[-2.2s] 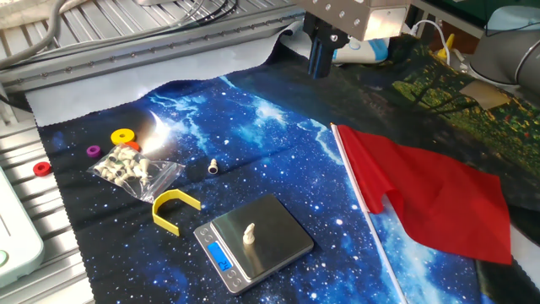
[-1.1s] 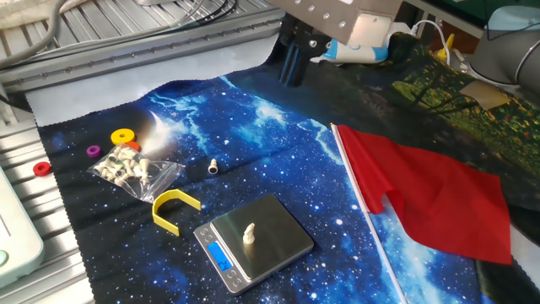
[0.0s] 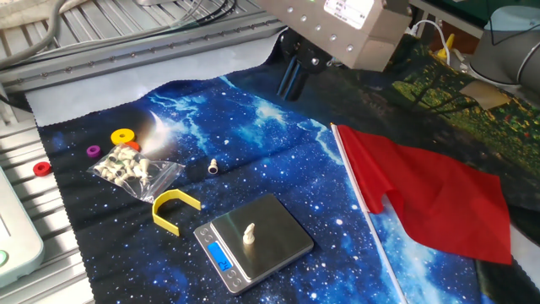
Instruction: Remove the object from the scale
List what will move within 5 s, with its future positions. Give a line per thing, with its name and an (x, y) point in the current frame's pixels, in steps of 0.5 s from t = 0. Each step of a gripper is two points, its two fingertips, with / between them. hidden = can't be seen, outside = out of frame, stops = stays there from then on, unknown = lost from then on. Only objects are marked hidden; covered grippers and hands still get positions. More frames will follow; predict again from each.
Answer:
robot gripper: (281, 96)/(289, 100) (282, 100)/(290, 103) (281, 102)/(288, 106) (278, 103)/(286, 106) (276, 103)/(284, 106) (275, 103)/(283, 106) (270, 103)/(278, 107) (251, 106)/(258, 110) (250, 119)/(257, 123) (260, 136)/(267, 140) (272, 137)/(279, 141)

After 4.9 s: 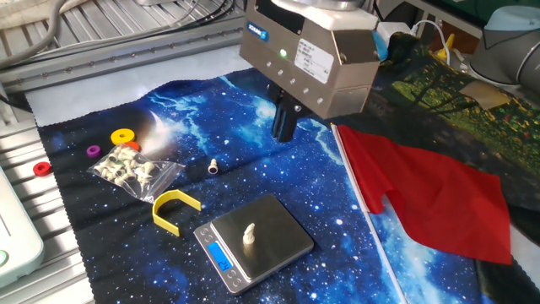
robot gripper: (276, 137)/(283, 141) (258, 138)/(266, 142) (251, 143)/(258, 147) (247, 167)/(256, 174) (243, 197)/(255, 206) (241, 219)/(254, 230) (246, 215)/(257, 224) (250, 224)/(262, 234) (248, 227)/(261, 238) (243, 230)/(256, 242) (241, 232)/(254, 243)

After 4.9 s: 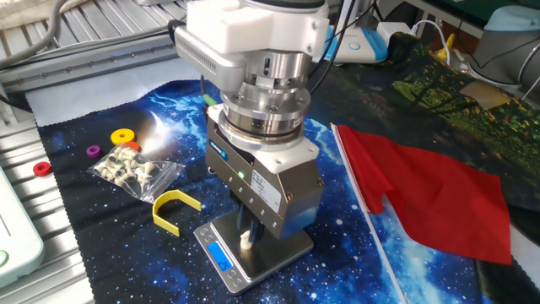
white chess knight: (246, 239) (246, 239) (246, 239) (246, 239) (246, 239) (246, 239) (244, 228) (242, 215) (229, 191) (222, 176) (216, 157)
robot gripper: (241, 231)/(255, 243) (239, 233)/(253, 244) (237, 234)/(251, 246) (235, 237)/(248, 249) (238, 240)/(245, 247) (239, 241)/(245, 247) (237, 230)/(243, 235) (235, 216)/(241, 221) (222, 192)/(228, 197) (216, 176)/(222, 180) (210, 158)/(217, 161)

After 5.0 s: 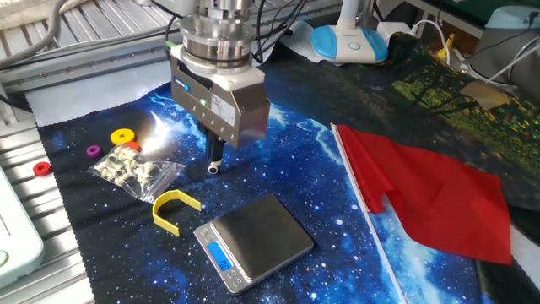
white chess knight: (216, 157) (213, 147) (217, 144) (223, 147) stops
robot gripper: (210, 158)/(217, 161) (208, 148)/(214, 151) (211, 144)/(218, 148) (217, 148)/(224, 151) (217, 148)/(224, 151) (217, 148)/(224, 151) (216, 145)/(229, 153) (212, 138)/(232, 149) (211, 126)/(234, 139) (236, 117)/(250, 124) (269, 141)/(276, 145)

